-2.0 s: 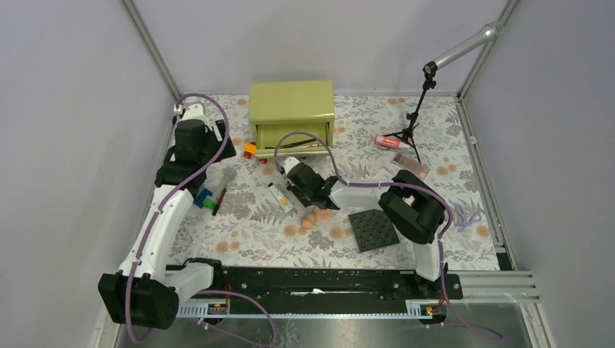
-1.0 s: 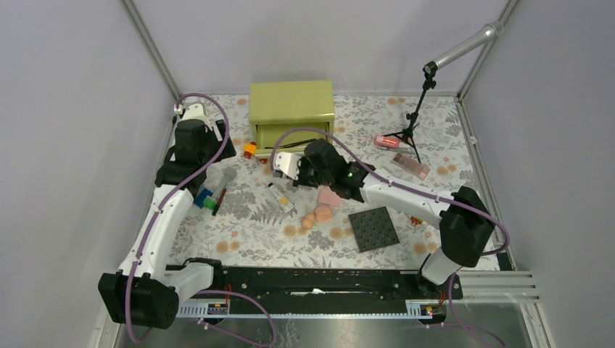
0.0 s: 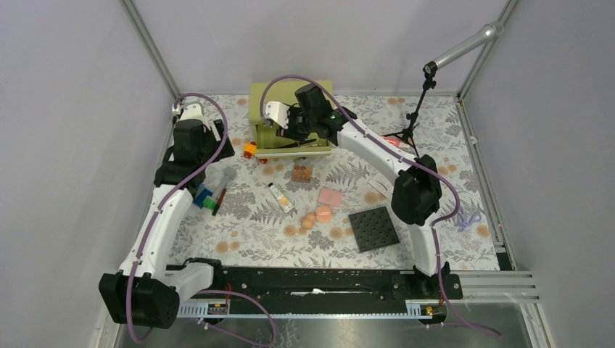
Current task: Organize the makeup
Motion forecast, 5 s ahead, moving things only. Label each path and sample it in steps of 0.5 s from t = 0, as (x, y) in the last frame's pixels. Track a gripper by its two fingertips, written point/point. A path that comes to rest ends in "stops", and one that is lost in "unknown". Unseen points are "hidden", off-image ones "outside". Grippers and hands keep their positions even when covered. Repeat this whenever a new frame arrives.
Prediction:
thin dark makeup pencil: (309, 137) (321, 136) stops
grey eyeliner pen: (305, 159) (305, 159) (305, 159) (305, 159) (305, 159) (305, 159) (305, 159) (305, 159) (312, 162) (317, 167) (317, 169)
robot's right gripper: (288, 134)/(289, 121) (327, 121)/(341, 114) (352, 142)/(362, 145) (333, 147)/(336, 148) (323, 146)/(324, 146) (320, 144)/(320, 144) (316, 149)/(316, 149) (319, 149)/(319, 149) (325, 157)/(325, 157) (322, 170)/(322, 170) (322, 172)/(324, 173)

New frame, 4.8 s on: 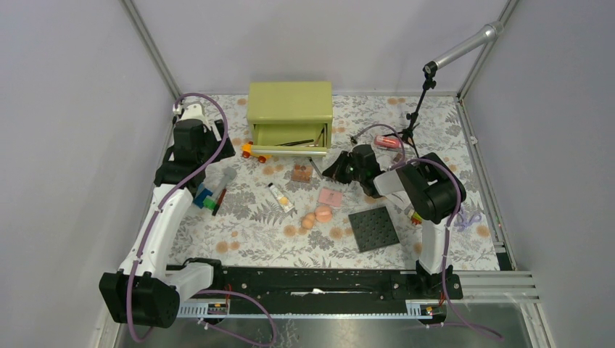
grey eyeliner pen: (317, 169) (317, 169) (317, 169) (319, 170) (331, 171) (341, 172) (352, 166) (324, 143) (285, 135) (285, 141) (279, 145)
robot's right gripper: (323, 173)/(324, 173) (320, 171)/(324, 172) (317, 173)/(322, 173) (322, 173)/(324, 173) (331, 178)/(332, 178) (343, 182)/(349, 181) (357, 182)/(357, 182) (346, 153)/(346, 153) (305, 136)/(305, 136) (298, 142)/(297, 138) (298, 138)/(300, 129)

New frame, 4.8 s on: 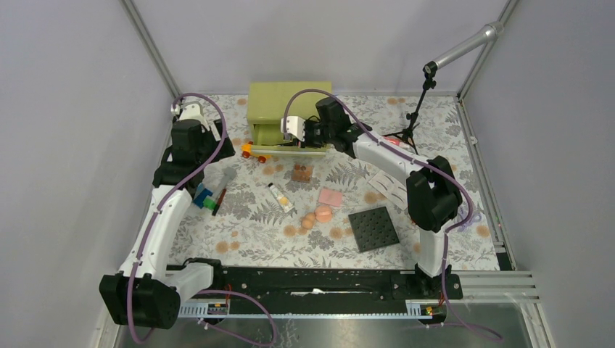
peach makeup sponge: (308, 221) (308, 221) (308, 221) (308, 221) (308, 221) (308, 219) (308, 213) (301, 171) (296, 134) (301, 139) (309, 141)
robot's right gripper: (297, 141)/(297, 134) (308, 127)/(319, 118) (336, 144)/(349, 143) (312, 211)/(329, 209) (301, 215)/(316, 216) (306, 220)/(313, 220) (308, 210)/(312, 210) (298, 155)/(301, 155) (296, 134)/(300, 134) (295, 131)/(307, 131) (321, 152)/(335, 152)

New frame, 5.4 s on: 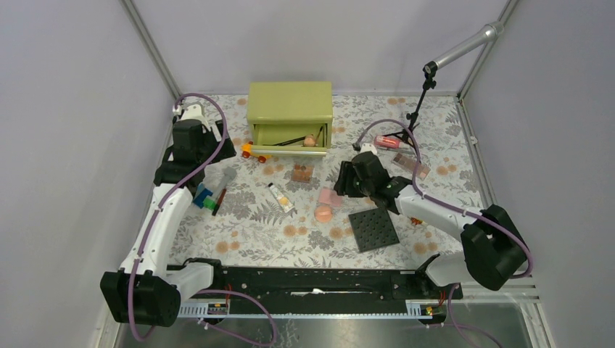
round pink powder puff: (324, 213) (323, 213) (324, 205) (329, 192) (312, 146) (287, 135) (275, 134) (275, 137) stops
robot's right gripper: (335, 187)/(347, 187) (324, 210)/(333, 211) (328, 214)/(328, 214) (336, 192)/(336, 192) (321, 148)/(321, 148) (292, 133)/(292, 133) (281, 135)/(281, 135) (279, 138)/(282, 138) (280, 136)/(287, 135) (314, 144)/(333, 142) (346, 183)/(373, 182)

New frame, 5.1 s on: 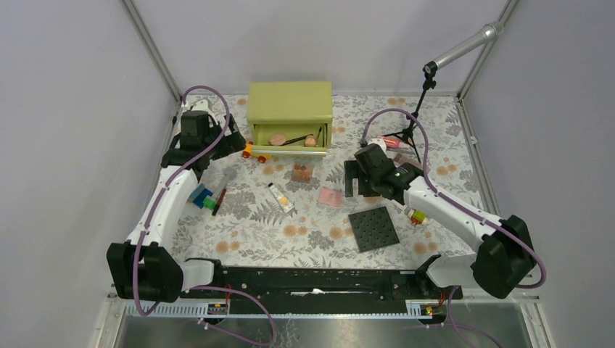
robot's left gripper: (218, 150)/(244, 140) (216, 149)/(241, 139) (214, 149)/(239, 139) (225, 146)/(250, 138) (230, 146)/(254, 137) (232, 147)/(257, 138) (235, 148)/(259, 139) stops
robot's right gripper: (349, 190)/(376, 188) (350, 188)/(377, 187) (337, 178)/(363, 178) (422, 157)/(443, 176) (455, 185)/(471, 208) (451, 199)/(468, 220) (452, 201)/(468, 223) (455, 206)/(469, 228) (454, 211)/(465, 229) (454, 212)/(462, 227) (453, 204)/(465, 225)

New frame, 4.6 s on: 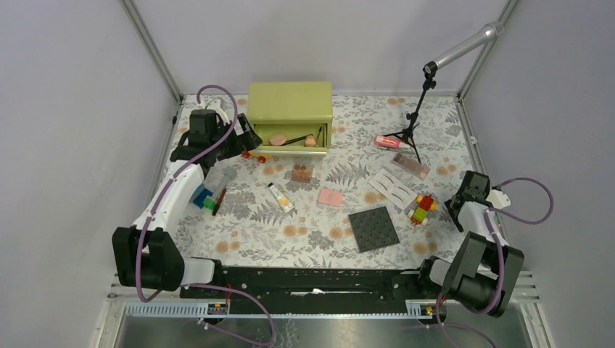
purple eyelash curler: hidden hidden hidden (449, 186) (404, 157) (331, 122) (295, 122) (286, 136) (290, 142) stops
robot's left gripper: (238, 149)/(261, 140) (238, 149)/(261, 140) (238, 149)/(261, 140) (238, 149)/(261, 141) (235, 148)/(259, 140) (225, 146)/(250, 138) (216, 145)/(243, 137) (215, 144)/(242, 137) (215, 144)/(242, 137) (215, 144)/(242, 137) (215, 122)/(242, 113)
robot's right gripper: (454, 210)/(462, 224) (451, 206)/(464, 228) (455, 208)/(461, 219) (453, 202)/(456, 208) (403, 161)/(407, 165) (330, 129)/(335, 132) (295, 123)/(300, 121) (286, 135)/(290, 131) (285, 136)/(296, 127) (298, 140)/(313, 131) (319, 142)/(337, 139)

